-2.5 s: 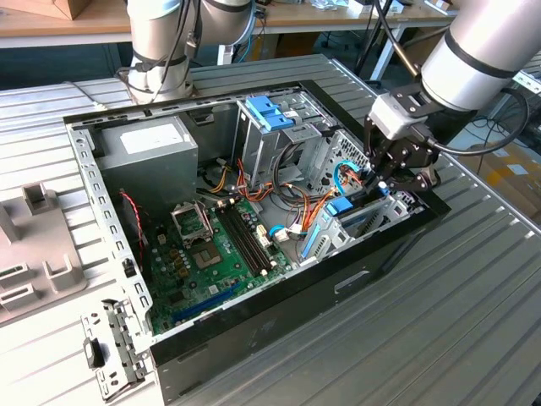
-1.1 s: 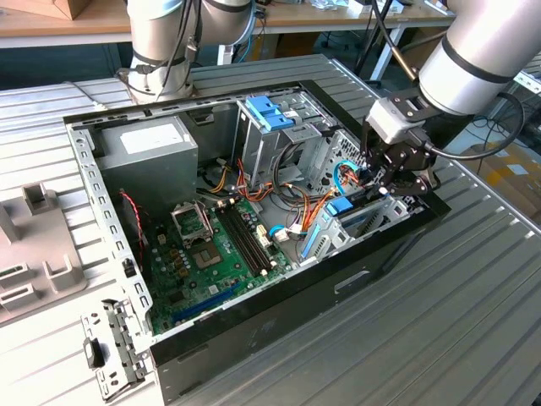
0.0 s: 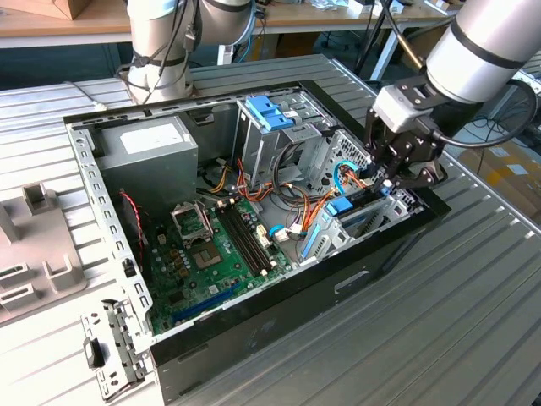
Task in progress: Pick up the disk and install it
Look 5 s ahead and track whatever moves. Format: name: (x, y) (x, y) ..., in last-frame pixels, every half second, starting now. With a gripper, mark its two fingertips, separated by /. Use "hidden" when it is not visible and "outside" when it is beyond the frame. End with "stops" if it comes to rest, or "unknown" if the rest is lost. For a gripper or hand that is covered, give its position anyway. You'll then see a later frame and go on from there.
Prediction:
gripper: (372, 174)/(380, 185) (372, 172)/(380, 183) (375, 177)/(375, 177) (375, 177)/(375, 177) (375, 179)/(375, 179) (375, 181)/(375, 182) (376, 181)/(376, 181) (381, 176)/(381, 177) (384, 174)/(385, 174) stops

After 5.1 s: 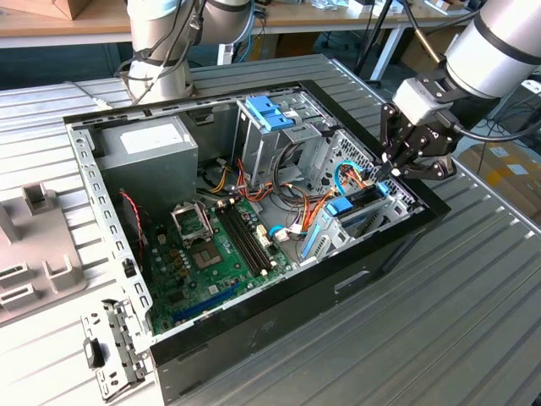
gripper: (386, 172)/(387, 172) (386, 172)/(387, 172) (384, 169)/(389, 176) (382, 167)/(391, 178) (383, 166)/(391, 177) (384, 164)/(392, 175) (380, 164)/(388, 175) (380, 160)/(388, 171) (377, 160)/(385, 171) (371, 162)/(379, 173) (368, 165)/(376, 177)

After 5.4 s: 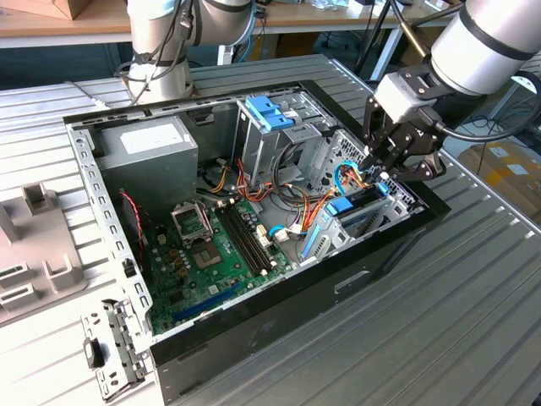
gripper: (368, 166)/(376, 177) (370, 168)/(374, 174) (371, 170)/(373, 173) (371, 170)/(373, 173) (370, 171)/(373, 174) (369, 171)/(372, 175) (367, 172)/(370, 176) (367, 175)/(369, 178) (368, 177)/(371, 181) (369, 180)/(372, 183) (370, 182)/(373, 185)

